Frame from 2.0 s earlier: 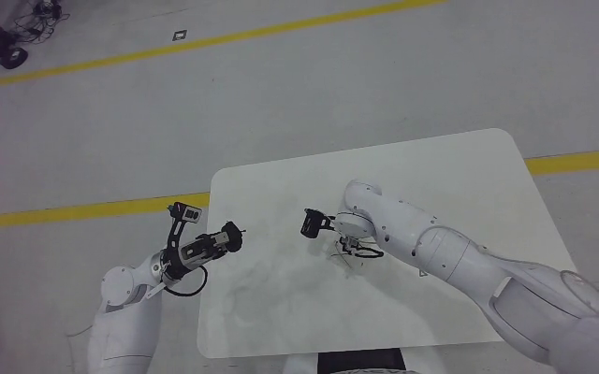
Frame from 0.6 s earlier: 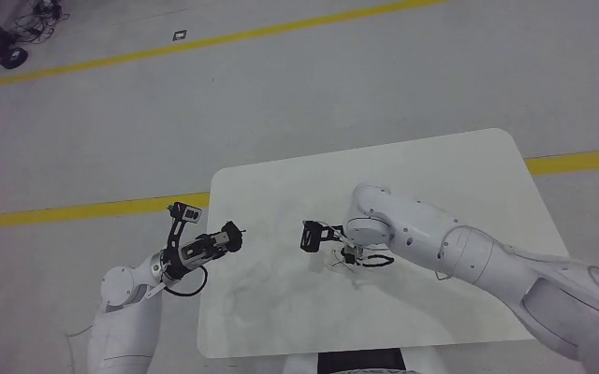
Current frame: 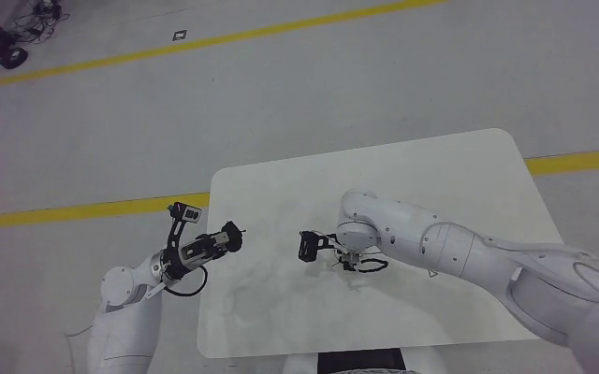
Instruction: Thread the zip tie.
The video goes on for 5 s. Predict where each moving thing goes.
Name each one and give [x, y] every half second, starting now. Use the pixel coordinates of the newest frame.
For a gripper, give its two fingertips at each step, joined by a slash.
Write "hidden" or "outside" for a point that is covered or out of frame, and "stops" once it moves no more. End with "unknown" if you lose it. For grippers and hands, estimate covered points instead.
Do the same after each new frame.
black zip tie: [345, 261] [345, 261] [345, 261] [345, 262] [345, 263] [342, 258] [337, 246] [326, 224] [322, 214] [313, 200] [299, 179]
right gripper: [348, 270]/[346, 259] [345, 271]/[344, 259] [344, 270]/[343, 259] [343, 269]/[343, 260] [343, 267]/[343, 262] [341, 260]/[341, 257] [337, 249]/[338, 245] [327, 225]/[328, 221] [322, 213]/[323, 209] [313, 200]/[314, 197] [299, 182]/[301, 178]

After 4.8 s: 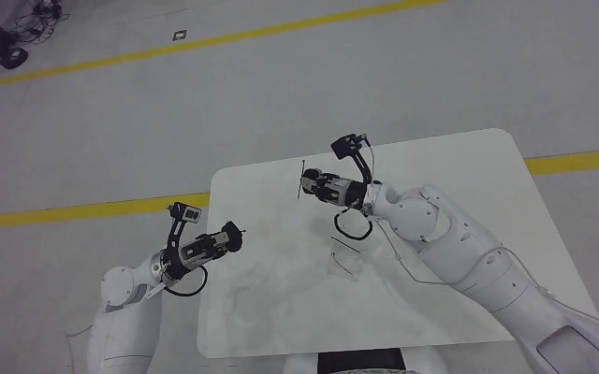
black zip tie: [301, 179] [296, 179] [300, 182] [303, 181] [303, 180] [303, 180] [303, 180] [303, 180] [294, 186] stops
black zip tie: [239, 232] [239, 231] [247, 221] [256, 211] [256, 209] [256, 209] [266, 207] [277, 205] stops
left gripper: [238, 233]/[241, 237] [238, 232]/[241, 236] [247, 221]/[249, 225] [255, 210]/[257, 214] [256, 209]/[258, 212] [256, 209]/[258, 212] [265, 207]/[267, 211] [276, 205]/[279, 209] stops
right gripper: [301, 181]/[303, 178] [296, 183]/[298, 179] [299, 186]/[302, 182] [303, 184]/[305, 181] [302, 183]/[305, 180] [302, 183]/[305, 180] [302, 183]/[305, 180] [302, 183]/[305, 180] [294, 190]/[297, 186] stops

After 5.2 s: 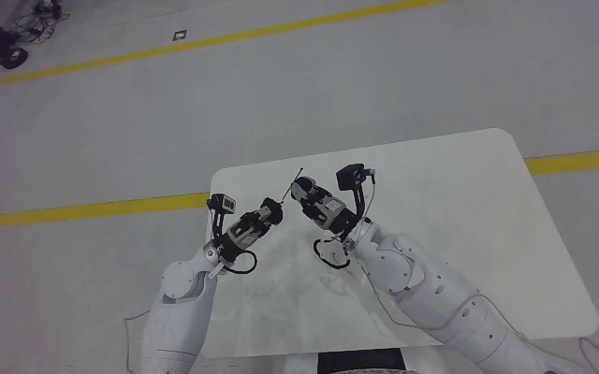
black zip tie: [292, 184] [291, 186] [290, 188] [288, 191] [286, 196] [283, 198] [270, 188] [261, 180] stops
black zip tie: [277, 205] [277, 205] [277, 205] [278, 204] [279, 204] [278, 203] [267, 194] [258, 189] stops
left gripper: [276, 205]/[279, 209] [276, 205]/[279, 209] [276, 205]/[279, 209] [277, 204]/[280, 208] [278, 204]/[281, 208] [277, 203]/[280, 206] [265, 194]/[268, 197] [255, 188]/[259, 191] stops
right gripper: [292, 187]/[295, 183] [290, 188]/[293, 185] [290, 191]/[292, 187] [288, 194]/[291, 190] [286, 198]/[289, 194] [285, 197]/[294, 191] [286, 199]/[314, 181] [282, 203]/[322, 175] [275, 208]/[316, 175] [270, 207]/[309, 175] [268, 203]/[292, 182]

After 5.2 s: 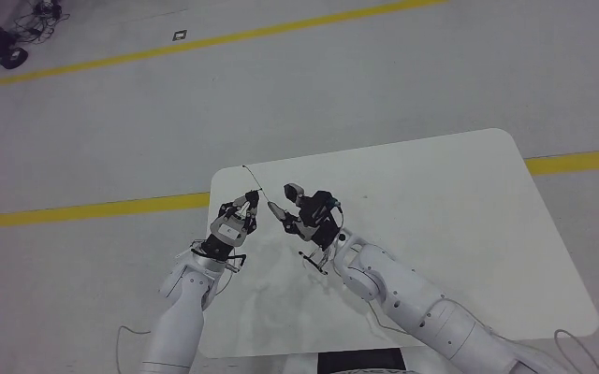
black zip tie: [257, 183] [257, 183] [257, 183] [257, 183] [260, 187] [264, 194] [269, 206] stops
right gripper: [268, 202]/[285, 185] [263, 204]/[281, 187] [263, 204]/[279, 188] [264, 202]/[275, 190] [269, 201]/[275, 195] [278, 202]/[279, 200] [288, 207]/[290, 205] [296, 200]/[318, 186] [303, 195]/[342, 170] [314, 188]/[356, 165] [328, 180]/[373, 159]

